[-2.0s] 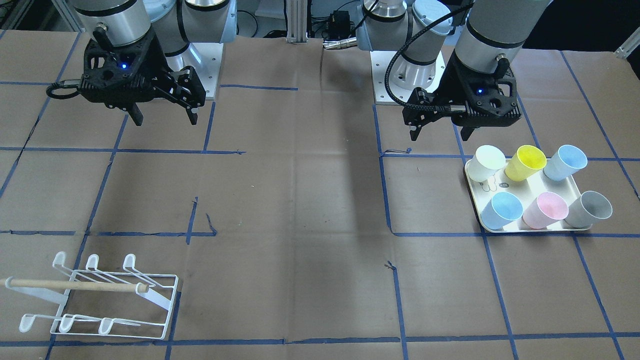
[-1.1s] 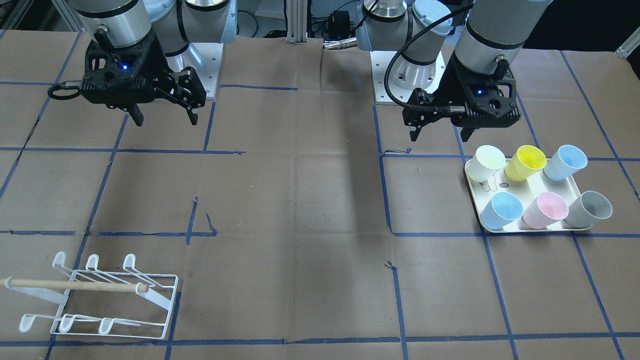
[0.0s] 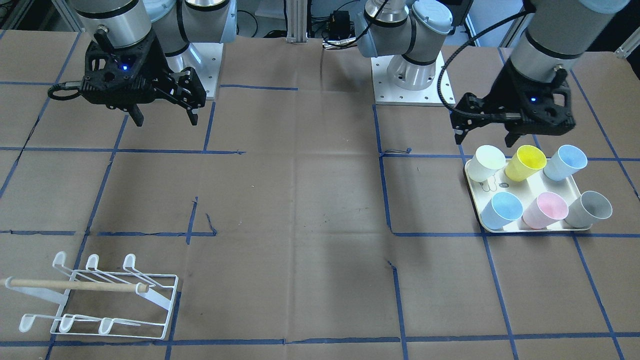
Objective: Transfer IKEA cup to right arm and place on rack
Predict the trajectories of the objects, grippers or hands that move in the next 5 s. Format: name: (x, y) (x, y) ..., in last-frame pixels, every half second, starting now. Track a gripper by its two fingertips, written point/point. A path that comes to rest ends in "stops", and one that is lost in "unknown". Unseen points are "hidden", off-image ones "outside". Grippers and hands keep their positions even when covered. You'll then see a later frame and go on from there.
light blue cup: (501, 210) (501, 210) (501, 210) (501, 210) (501, 210) (501, 210) (505, 208) (511, 204) (517, 200) (531, 194) (520, 199)
robot's left gripper: (504, 143)/(458, 141) (557, 146)/(513, 143) (555, 166)/(514, 163) (533, 192)/(495, 190) (513, 204)/(478, 204) (508, 204)/(474, 204) (507, 205)/(479, 205) (496, 206)/(495, 206) (507, 191)/(507, 191) (533, 170)/(532, 170) (517, 192)/(516, 192)
robot's right gripper: (194, 122)/(145, 123) (194, 122)/(145, 123) (194, 122)/(145, 123) (194, 122)/(145, 123) (194, 122)/(145, 123) (194, 122)/(145, 123) (194, 122)/(145, 123) (194, 122)/(145, 123) (194, 122)/(145, 123) (196, 126)/(146, 127) (208, 148)/(165, 145)

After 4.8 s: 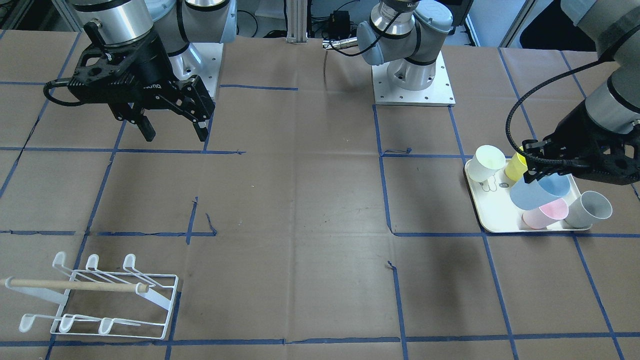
light blue cup: (539, 190) (491, 213) (443, 235) (402, 223) (365, 200) (327, 176) (311, 164) stops
robot's left gripper: (530, 178)/(528, 178) (484, 213)/(483, 212) (434, 217)/(433, 216) (387, 203)/(386, 202) (337, 176)/(336, 175) (313, 146)/(312, 145) stops
robot's right gripper: (203, 138)/(156, 138) (218, 160)/(185, 153) (231, 159)/(216, 159) (236, 134)/(236, 145) (241, 126)/(246, 138) (242, 134)/(247, 142) (251, 151)/(255, 155) (265, 152)/(269, 154) (276, 150)/(278, 152) (289, 157)/(290, 157) (298, 166)/(299, 164)

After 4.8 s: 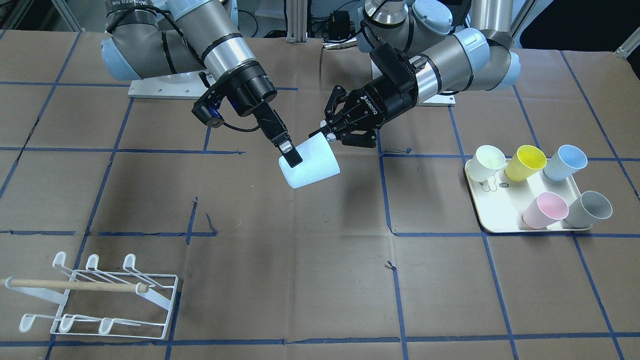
light blue cup: (309, 161) (310, 161) (310, 162) (311, 162) (311, 162) (304, 168) (269, 196) (213, 228) (152, 260) (91, 293) (74, 312)
robot's left gripper: (311, 142)/(310, 141) (311, 142)/(310, 141) (311, 143)/(310, 142) (311, 142)/(311, 141) (317, 149)/(307, 134) (337, 159)/(311, 120) (401, 182)/(365, 145) (459, 216)/(414, 186) (478, 242)/(426, 226) (470, 193)/(422, 190) (474, 138)/(427, 138)
robot's right gripper: (296, 164)/(297, 163) (298, 168)/(299, 166) (301, 170)/(301, 168) (303, 171)/(303, 169) (303, 170)/(303, 168) (301, 173)/(301, 172) (266, 202)/(263, 204) (200, 240)/(189, 242) (133, 268)/(104, 267) (102, 294)/(62, 293) (76, 320)/(34, 318)

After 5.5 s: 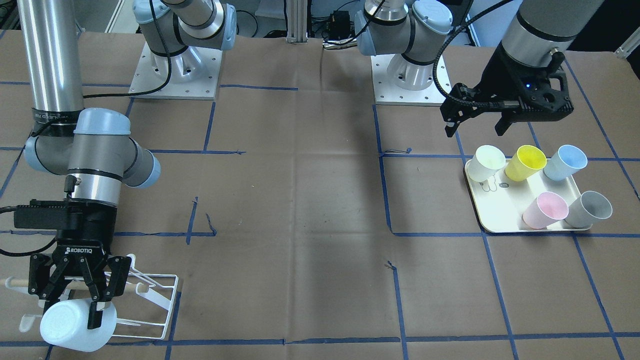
light blue cup: (78, 324) (92, 325) (105, 326) (113, 326) stops
white cup: (486, 163) (486, 163) (486, 163) (486, 163) (486, 163) (486, 163) (487, 164) (492, 165) (509, 166) (533, 167) (557, 168)
robot's left gripper: (493, 133)/(447, 134) (522, 122)/(481, 121) (536, 117)/(498, 114) (521, 136)/(485, 134) (500, 155)/(467, 154) (488, 160)/(457, 159) (491, 161)/(461, 160) (487, 164)/(473, 163) (494, 163)/(493, 163) (530, 142)/(528, 142) (552, 150)/(550, 150)
robot's right gripper: (90, 326)/(49, 325) (113, 327)/(74, 327) (116, 328)/(77, 327) (119, 325)/(66, 323) (108, 313)/(49, 312) (130, 254)/(60, 260) (159, 189)/(105, 202) (194, 167)/(157, 187) (210, 163)/(194, 184) (207, 162)/(201, 182) (206, 161)/(200, 181)

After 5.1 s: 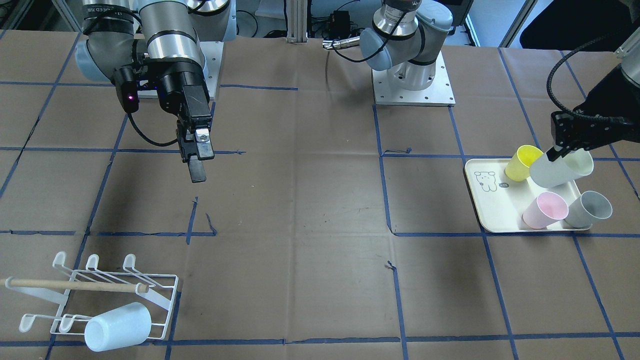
white cup: (561, 168) (521, 225) (475, 241) (423, 227) (372, 212) (349, 182) (335, 168) (327, 163) stops
robot's left gripper: (551, 157)/(550, 157) (522, 211)/(520, 211) (465, 224)/(464, 223) (406, 213)/(404, 211) (370, 188)/(369, 187) (348, 158)/(347, 157) (331, 146)/(331, 144) stops
robot's right gripper: (206, 161)/(200, 181) (205, 158)/(201, 179) (198, 155)/(212, 172) (232, 136)/(242, 153) (236, 136)/(246, 152) (239, 142)/(247, 156) (264, 144)/(268, 151) (280, 138)/(285, 142) (288, 142)/(293, 144) (295, 157)/(301, 156) (305, 170)/(310, 167)

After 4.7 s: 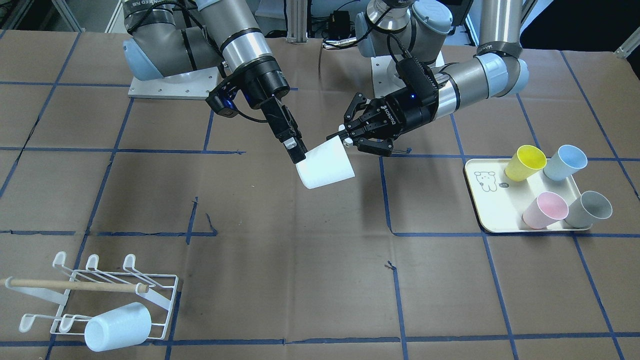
white cup: (326, 163) (326, 163) (326, 163) (326, 163) (327, 162) (327, 161) (279, 180) (227, 200) (173, 221) (90, 238) (26, 262)
robot's left gripper: (328, 144)/(327, 143) (328, 143)/(327, 142) (328, 143)/(328, 142) (328, 143)/(328, 142) (329, 144)/(328, 142) (337, 155)/(325, 132) (369, 168)/(344, 127) (415, 188)/(383, 148) (450, 223)/(409, 189) (458, 248)/(412, 231) (472, 218)/(424, 210)
robot's right gripper: (299, 161)/(304, 159) (307, 173)/(312, 170) (316, 180)/(319, 175) (319, 181)/(321, 177) (320, 182)/(322, 178) (320, 182)/(322, 178) (313, 187)/(316, 184) (256, 211)/(255, 214) (166, 236)/(159, 242) (68, 259)/(53, 260) (9, 276)/outside

